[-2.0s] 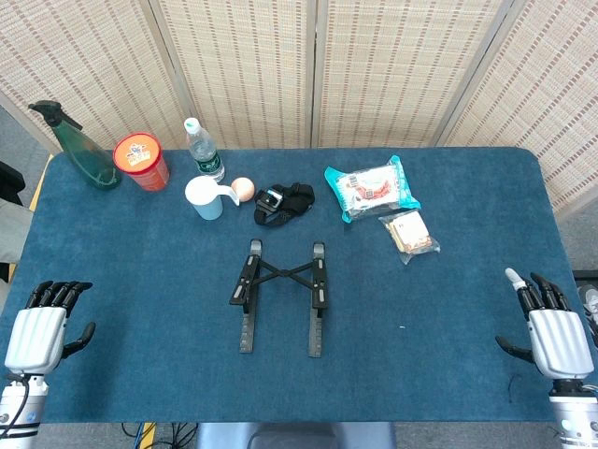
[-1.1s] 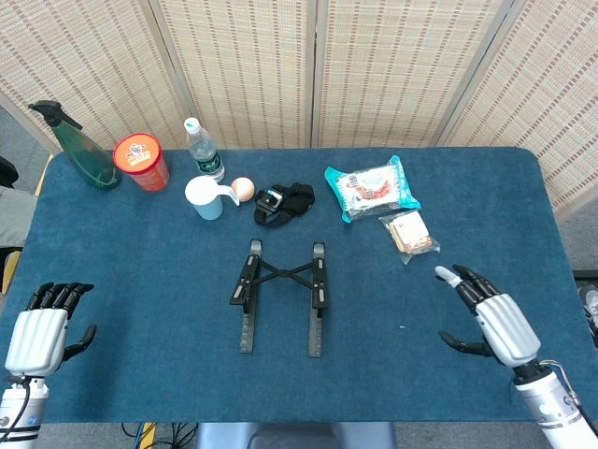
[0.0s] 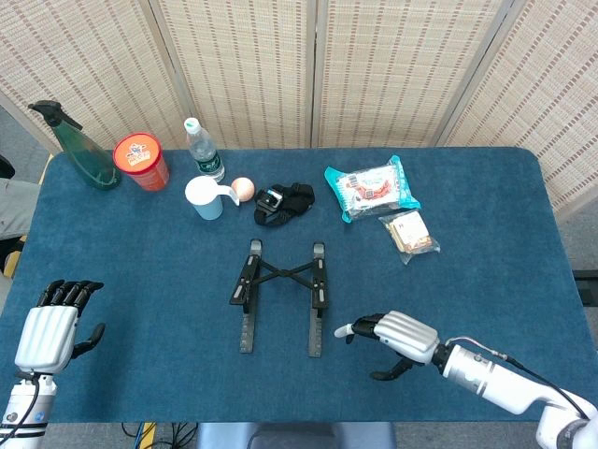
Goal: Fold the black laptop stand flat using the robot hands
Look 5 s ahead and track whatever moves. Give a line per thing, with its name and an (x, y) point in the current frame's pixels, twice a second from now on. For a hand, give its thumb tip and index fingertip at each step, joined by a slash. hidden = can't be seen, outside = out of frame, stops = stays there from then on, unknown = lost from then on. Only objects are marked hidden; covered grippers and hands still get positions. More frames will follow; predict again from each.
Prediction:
black laptop stand: (282, 294) (282, 294) (282, 292) (283, 281) stops
left robot hand: (103, 325)/(103, 284) (107, 326)/(109, 286) (106, 327)/(108, 288) (104, 329)/(105, 290) (104, 329)/(105, 290) (106, 329)/(107, 290) (100, 332)/(101, 292) (99, 331)/(100, 292) (99, 331)/(100, 292) (97, 333)/(98, 294) (92, 337)/(92, 297)
right robot hand: (371, 375)/(335, 333) (337, 361)/(296, 317) (314, 318)/(281, 266) (305, 286)/(280, 228) (311, 297)/(283, 240) (327, 311)/(299, 258) (318, 302)/(294, 250) (315, 299)/(293, 247) (308, 319)/(276, 265) (274, 325)/(232, 266) (250, 323)/(213, 265)

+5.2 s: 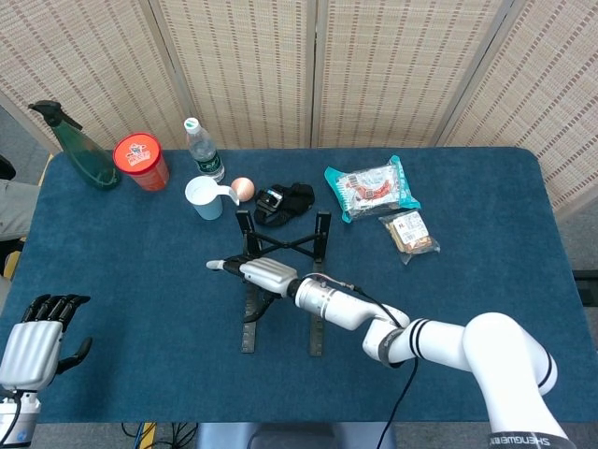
black laptop stand: (283, 280) (283, 280) (283, 280) (283, 280) (283, 280) (283, 281) (283, 288) (283, 297) stops
left robot hand: (90, 339)/(90, 298) (89, 339)/(89, 297) (88, 338)/(88, 298) (92, 334)/(92, 295) (97, 332)/(98, 293) (96, 333)/(97, 294) (97, 329)/(98, 289) (104, 310)/(108, 270) (154, 285)/(167, 243) (196, 279)/(214, 235) (221, 281)/(240, 239)
right robot hand: (242, 321)/(207, 265) (239, 307)/(212, 250) (245, 302)/(216, 244) (282, 294)/(246, 224) (328, 262)/(315, 186) (319, 265)/(312, 192) (330, 292)/(311, 217) (358, 320)/(324, 242) (363, 316)/(324, 255) (356, 324)/(308, 280) (345, 319)/(296, 282)

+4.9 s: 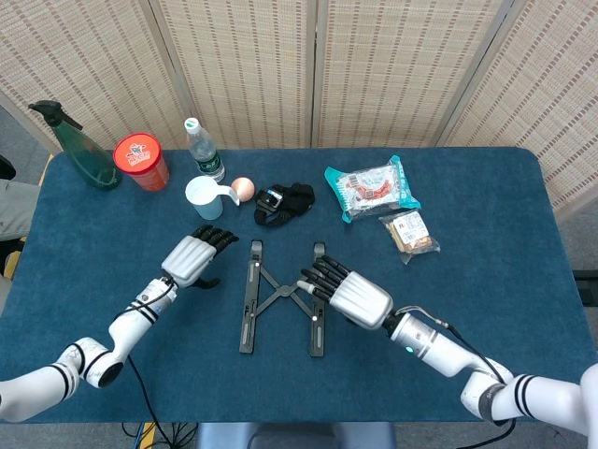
black laptop stand: (283, 297) (283, 297) (283, 297) (283, 298) (282, 298) (281, 298) (279, 296) (275, 292) stops
left robot hand: (219, 281)/(238, 239) (227, 283)/(246, 242) (233, 285)/(251, 243) (238, 286)/(255, 245) (240, 288)/(257, 247) (242, 288)/(258, 248) (243, 288)/(259, 249) (245, 288)/(261, 250) (239, 289)/(255, 246) (215, 274)/(227, 230) (201, 269)/(210, 223)
right robot hand: (348, 320)/(298, 283) (334, 317)/(287, 282) (326, 320)/(277, 290) (323, 323)/(274, 297) (323, 324)/(277, 298) (321, 325)/(275, 298) (313, 324)/(265, 298) (299, 321)/(251, 295) (292, 321)/(245, 297) (293, 325)/(241, 306) (294, 326)/(236, 311)

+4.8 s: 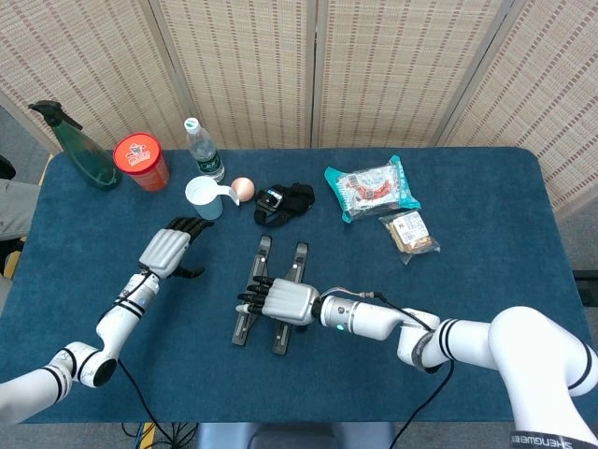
left robot hand: (204, 269)/(213, 224) (197, 268)/(206, 222) (194, 266)/(202, 221) (193, 266)/(200, 221) (193, 266)/(199, 221) (193, 266)/(198, 221) (194, 267)/(201, 222) (190, 267)/(197, 220) (156, 273)/(158, 225) (124, 294)/(117, 244) (106, 309)/(93, 257)
right robot hand: (294, 325)/(236, 309) (294, 327)/(235, 315) (292, 327)/(235, 316) (289, 325)/(233, 314) (287, 323)/(230, 310) (282, 321)/(231, 310) (280, 320)/(236, 310) (294, 312)/(243, 287) (379, 285)/(351, 236) (453, 299)/(447, 240) (493, 314)/(499, 252)

